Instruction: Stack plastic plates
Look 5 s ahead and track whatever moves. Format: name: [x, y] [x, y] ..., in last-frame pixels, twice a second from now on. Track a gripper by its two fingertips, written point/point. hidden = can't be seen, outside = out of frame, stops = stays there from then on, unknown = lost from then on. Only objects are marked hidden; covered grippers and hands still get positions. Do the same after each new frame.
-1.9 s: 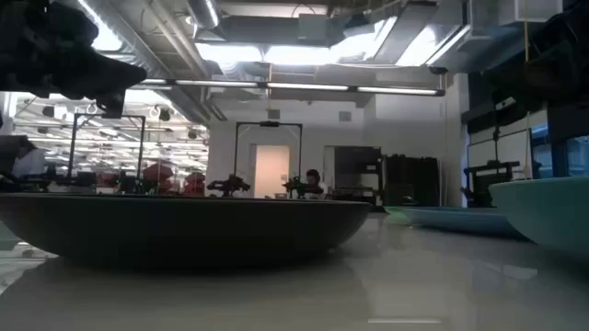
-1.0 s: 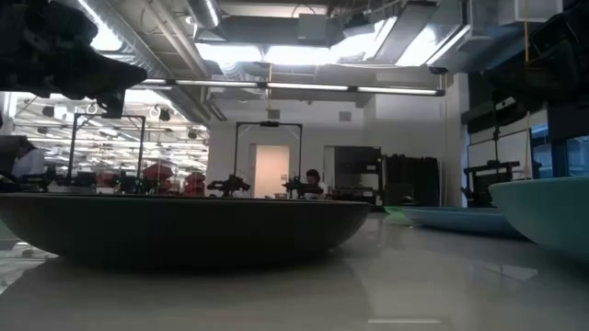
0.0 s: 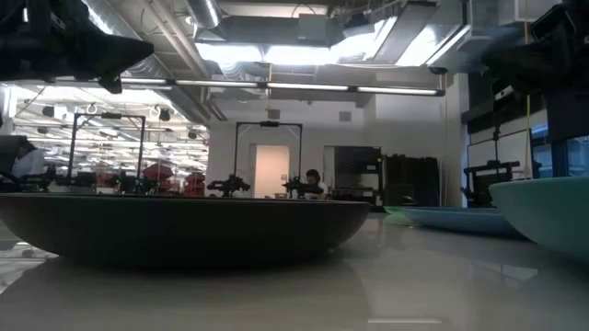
teal plastic plate: [554, 214] [554, 214] [554, 214] [554, 214] [554, 214] [554, 214] [564, 211] [568, 158] [548, 128] [533, 133] [521, 145]
robot's left gripper: [153, 46]/[153, 46] [170, 35]/[170, 35] outside outside outside outside stops
robot's right gripper: [493, 46]/[493, 46] [488, 31]/[487, 31] outside [584, 13]/[576, 20] outside/[582, 164] outside/[587, 196] outside outside [552, 74]/[552, 74] [523, 61]/[523, 61] [510, 76]/[510, 76]

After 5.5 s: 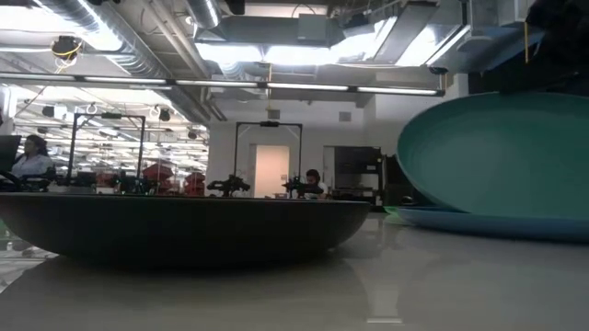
teal plastic plate: [508, 156] [509, 172] [510, 187] [512, 202] stops
robot's left gripper: outside outside outside [272, 113]/[279, 106] [213, 173]/[224, 172] [204, 214]/[213, 213] [211, 215]/[212, 215] [240, 200]/[240, 200] [272, 175]/[273, 175] [274, 173]/[275, 172] [277, 170]/[278, 169]
robot's right gripper: [509, 84]/[509, 84] [508, 94]/[504, 98] [487, 87]/[481, 89] [462, 102]/[457, 100] [462, 101]/[456, 99] [454, 92]/[450, 89] [446, 98]/[444, 95] [433, 113]/[434, 109] [400, 149]/[391, 139] [378, 160]/[363, 140] [359, 156]/[346, 137]

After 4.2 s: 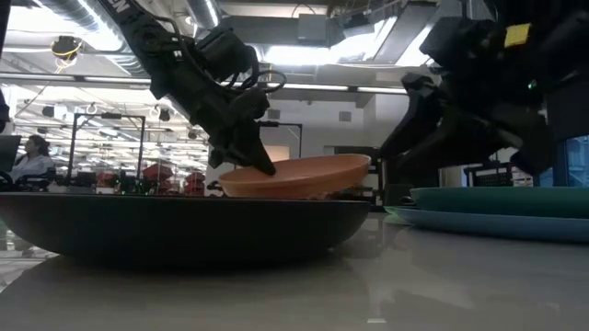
orange plastic plate: [295, 177] [300, 175] [304, 173] [322, 152] [350, 119] hidden hidden hidden hidden hidden hidden
black plastic plate: [182, 229] [182, 229] [182, 229] [182, 229] [182, 229] [182, 229] [182, 229] [182, 229] [181, 218] [178, 176] [182, 193]
robot's left gripper: [272, 175]/[273, 174] [274, 173]/[275, 172] [279, 168]/[280, 167] [281, 166]/[284, 162] [271, 105]/[276, 97] [270, 89]/[273, 82] [272, 107]/[273, 99] [255, 107]/[252, 98] [227, 187]/[225, 182] [227, 199]/[226, 196] [233, 200]/[234, 196]
robot's right gripper: [394, 163]/[380, 148] [374, 163]/[360, 142] [364, 163]/[353, 151] [364, 164]/[363, 162] [386, 115]/[385, 115] [506, 61]/[506, 61] outside outside outside/[582, 133] outside/[576, 131] outside/[565, 128]

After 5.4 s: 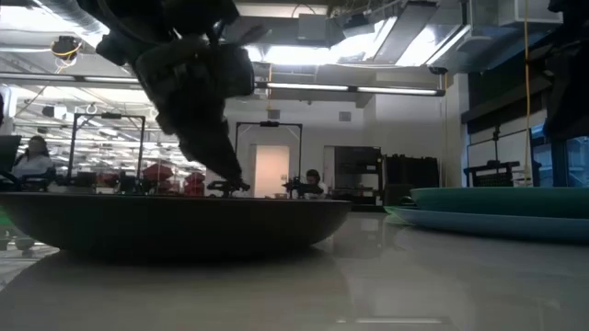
black plastic plate: [175, 225] [175, 225] [175, 225] [205, 216] [234, 207] [264, 199] [272, 203] [280, 207] [352, 165] [424, 123] [498, 127]
robot's left gripper: [239, 179]/[238, 173] [219, 190]/[218, 187] [207, 197]/[205, 194] [207, 198]/[205, 195] [208, 218]/[206, 216] [265, 186]/[265, 186] [267, 187]/[267, 186] [267, 188]/[268, 187] [258, 164]/[260, 154] [257, 104]/[260, 97] [273, 102]/[277, 95]
robot's right gripper: outside/[559, 122] outside/[555, 118] outside/[553, 118] outside/[552, 115] [574, 105]/[534, 104] [528, 83]/[487, 79] [425, 167]/[388, 148] [393, 204]/[375, 188] [378, 185]/[377, 184] [443, 58]/[443, 58] outside

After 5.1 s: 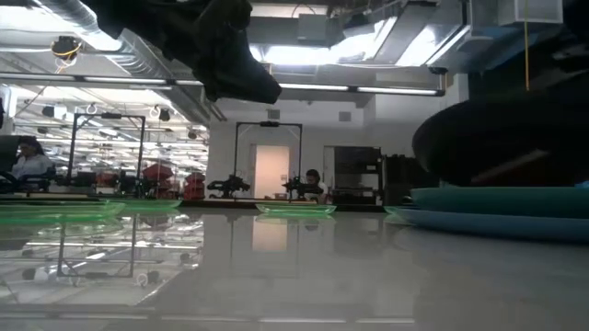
black plastic plate: [514, 142] [517, 190] stops
translucent green plate: [295, 210] [295, 210] [295, 210] [295, 210] [295, 210] [295, 210] [293, 210] [295, 208] [313, 198] [319, 188] [319, 184]
robot's left gripper: [277, 100]/[280, 93] [281, 103]/[283, 96] [283, 156]/[285, 154] [278, 187]/[277, 189] [275, 193]/[272, 196] [276, 200]/[272, 207] [276, 211]/[275, 213] [282, 206]/[282, 206] [295, 197]/[295, 198] [301, 189]/[301, 189] [308, 179]/[304, 186]
robot's right gripper: outside outside/[569, 126] [490, 59]/[477, 56] [423, 103]/[423, 94] [404, 134]/[404, 127] [389, 124]/[390, 117] [385, 119]/[386, 112] [374, 149]/[373, 141] [349, 168]/[345, 156] [344, 186]/[340, 176] [343, 179]/[343, 178]

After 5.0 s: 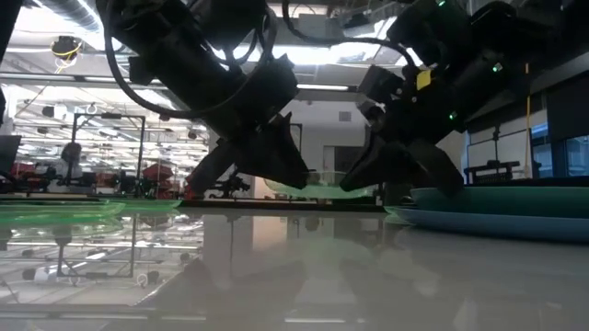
translucent green plate: [319, 184] [362, 125] [467, 131] hidden hidden hidden hidden hidden hidden hidden hidden
translucent green plate: [55, 212] [55, 212] [55, 212] [55, 212] [55, 212] [55, 212] [58, 210] [81, 201] [163, 182] [227, 145] [237, 136]
robot's left gripper: [308, 179]/[304, 186] [270, 166]/[258, 183] [201, 145]/[179, 150] [182, 138]/[164, 142] [167, 132]/[155, 132] [54, 155]/[29, 154] [25, 208]/outside [25, 218]/[23, 218] [115, 156]/[114, 156] [157, 128]/[157, 128] [165, 120]/[164, 121]
robot's right gripper: [343, 179]/[343, 178] [368, 110]/[368, 110] [466, 79]/[466, 79] [543, 137]/[543, 137] [484, 119]/[478, 117] [424, 103]/[420, 102] [407, 106]/[407, 102] [407, 106]/[408, 103] [355, 85]/[347, 84] [282, 86]/[279, 87] [278, 105]/[277, 104]

